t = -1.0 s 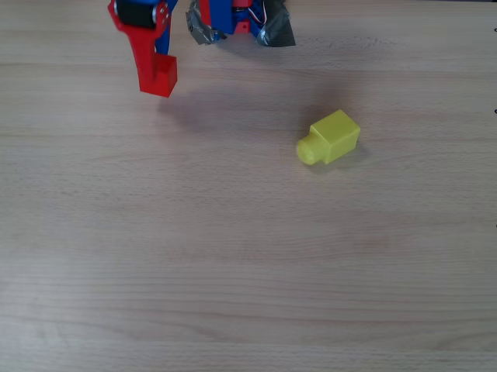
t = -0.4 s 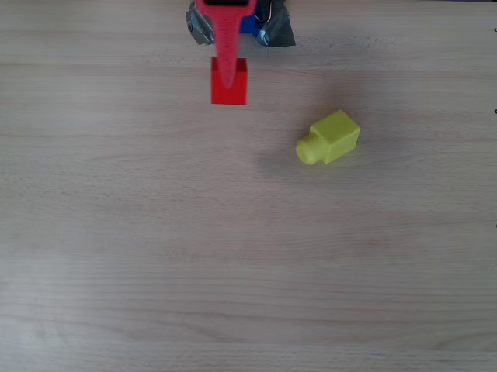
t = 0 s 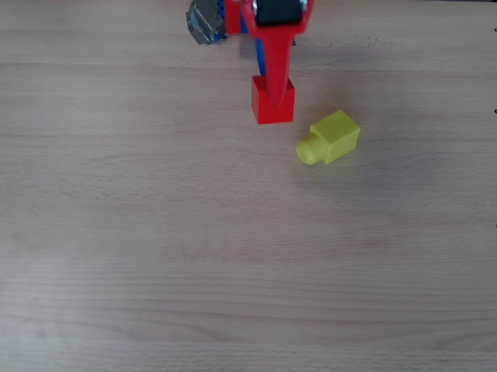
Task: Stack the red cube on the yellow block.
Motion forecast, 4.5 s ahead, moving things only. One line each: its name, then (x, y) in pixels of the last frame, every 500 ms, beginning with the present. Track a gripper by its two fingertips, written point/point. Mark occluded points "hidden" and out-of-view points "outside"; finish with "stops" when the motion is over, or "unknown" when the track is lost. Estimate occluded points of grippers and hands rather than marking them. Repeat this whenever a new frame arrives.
red cube: (273, 99) (311, 104) (331, 101) (337, 104) stops
red and blue gripper: (277, 105)/(266, 85) (318, 110)/(303, 90) (339, 109)/(322, 85) (348, 115)/(327, 87) (346, 124)/(323, 91) (334, 97)/(312, 71) (292, 43)/(283, 37) (264, 43)/(261, 44) (251, 62)/(250, 62) (237, 81)/(238, 80)

